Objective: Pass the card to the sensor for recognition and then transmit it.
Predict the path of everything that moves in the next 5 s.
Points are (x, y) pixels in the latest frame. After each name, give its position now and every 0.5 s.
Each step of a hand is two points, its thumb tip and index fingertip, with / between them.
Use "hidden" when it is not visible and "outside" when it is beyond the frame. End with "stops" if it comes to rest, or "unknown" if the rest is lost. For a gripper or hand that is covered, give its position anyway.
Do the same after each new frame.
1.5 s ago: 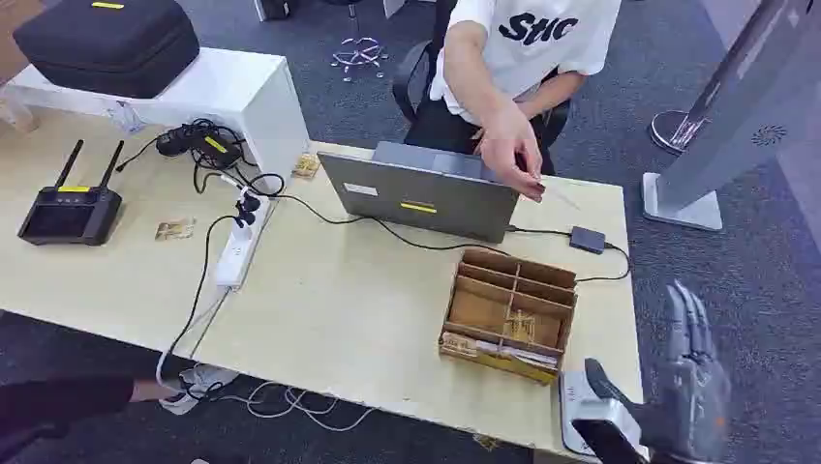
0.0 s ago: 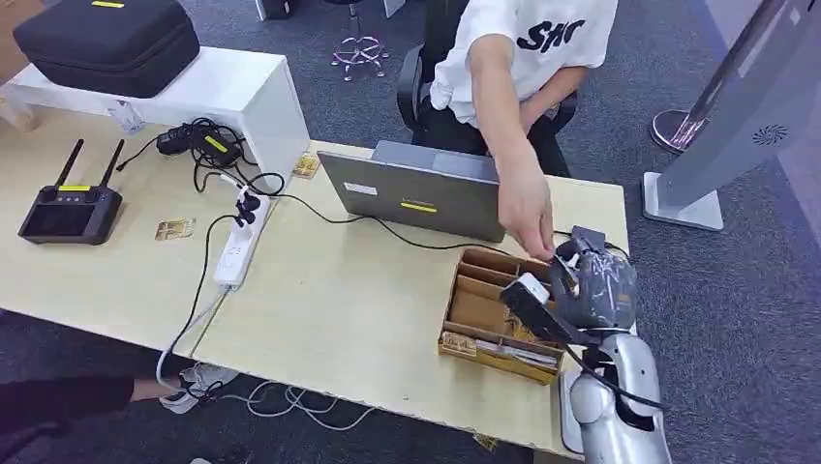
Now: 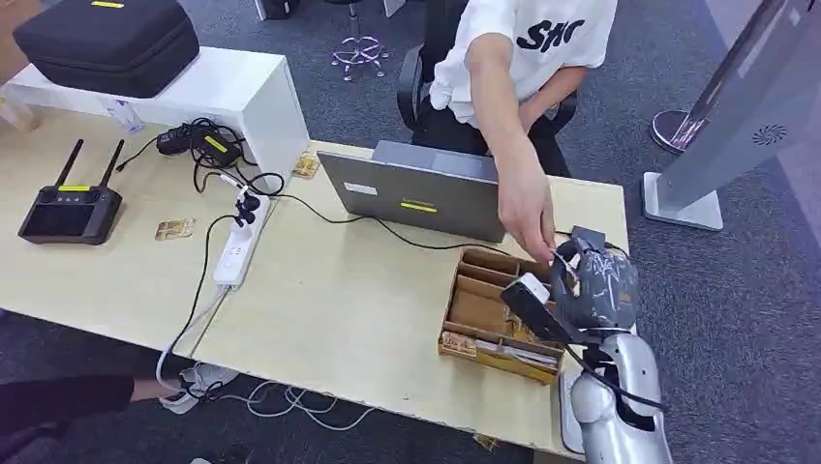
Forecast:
white card: (564, 265) (586, 315) (609, 364) (622, 400) (612, 401) (601, 374) (588, 317) (560, 260) (543, 235) (539, 228) (533, 219)
robot hand: (557, 263)/(566, 246) (577, 312)/(587, 296) (597, 362)/(608, 346) (609, 399)/(620, 383) (600, 400)/(609, 382) (589, 373)/(597, 355) (574, 312)/(584, 297) (544, 260)/(557, 238) (523, 237)/(538, 212) (518, 231)/(534, 206) (520, 228)/(531, 205)
human hand on the left: (552, 244)/(550, 258) (514, 198)/(511, 210) (477, 152)/(472, 162) (451, 114)/(447, 123) (461, 97)/(457, 109) (491, 97)/(485, 113) (545, 116)/(533, 138) (546, 186)/(543, 214) (528, 211)/(537, 239) (523, 203)/(533, 229) (513, 194)/(522, 218)
human hand on the right: (494, 137)/(491, 153) (485, 137)/(485, 153) (477, 136)/(479, 153) (469, 136)/(472, 152) (462, 137)/(464, 152) (459, 137)/(460, 151) (462, 136)/(461, 151) stops

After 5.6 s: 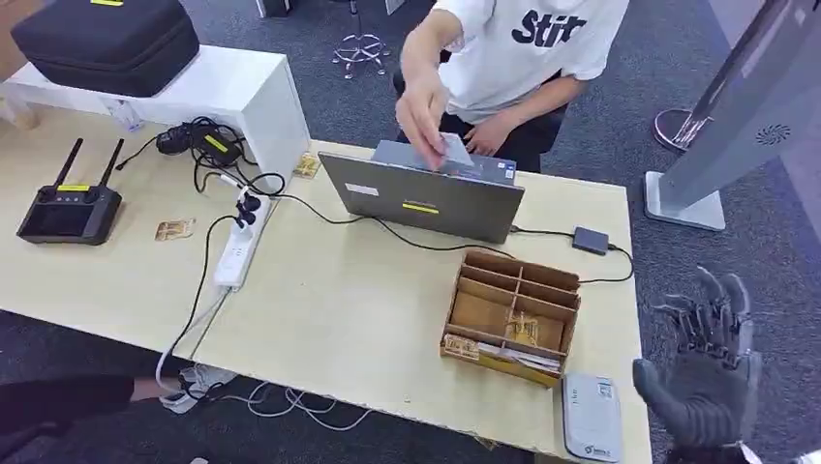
white card: (454, 150) (307, 159) stops
brown desk organizer: (509, 315) (509, 315) (509, 315) (509, 315) (509, 315) (509, 315) (509, 315) (510, 316) (512, 314) (516, 294) (516, 294)
small printed card: (529, 358) (529, 358) (529, 358) (529, 358) (529, 358) (529, 358) (529, 358) (529, 358) (529, 360) hidden (494, 229)
robot hand: (640, 365)/(658, 308) (594, 392)/(670, 295) (520, 440)/(512, 355) (517, 420)/(496, 347) (519, 401)/(506, 326) (526, 390)/(518, 315) (529, 382)/(524, 326) (528, 372)/(527, 344) (530, 350)/(533, 329) (525, 276)/(525, 252) (484, 237)/(488, 209)
human hand on the left: (439, 132)/(443, 153) (313, 138)/(304, 149) (317, 154)/(305, 162) (317, 154)/(305, 162) (317, 154)/(305, 162) (317, 154)/(305, 162) (317, 154)/(305, 162) (317, 154)/(305, 162) (335, 143)/(323, 149) (425, 120)/(407, 132) (485, 208)/(465, 247)

